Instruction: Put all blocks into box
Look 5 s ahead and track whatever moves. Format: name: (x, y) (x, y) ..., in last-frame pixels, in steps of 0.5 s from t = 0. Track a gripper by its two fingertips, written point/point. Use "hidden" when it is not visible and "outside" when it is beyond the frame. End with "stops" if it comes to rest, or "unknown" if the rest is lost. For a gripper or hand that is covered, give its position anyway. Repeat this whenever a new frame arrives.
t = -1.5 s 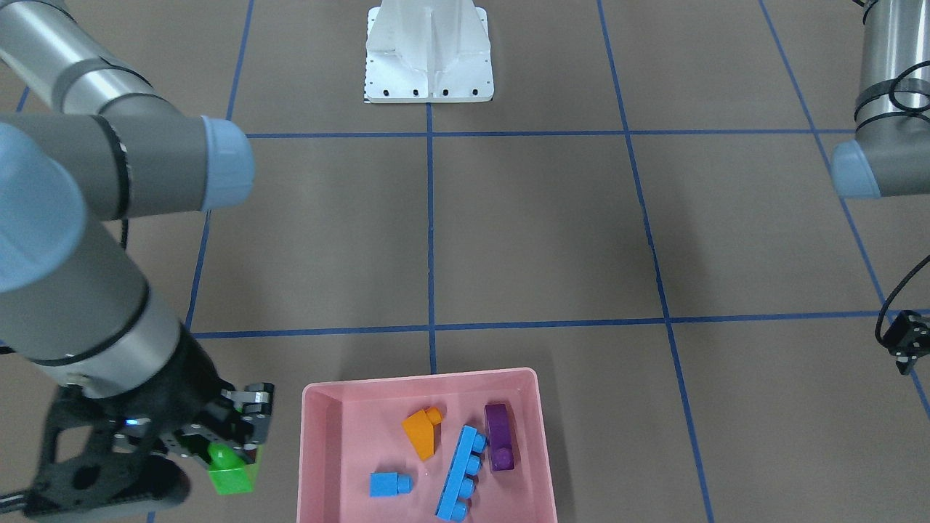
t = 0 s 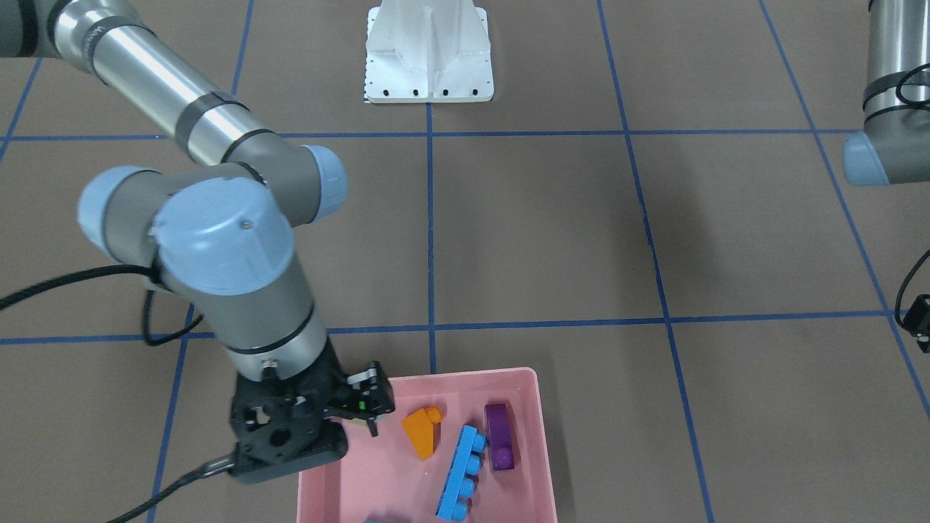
robot's left gripper: outside/(924, 335) outside outside outside outside stops
robot's right gripper: (298, 437)/(214, 458) (35, 403)/outside outside outside outside outside outside outside stops

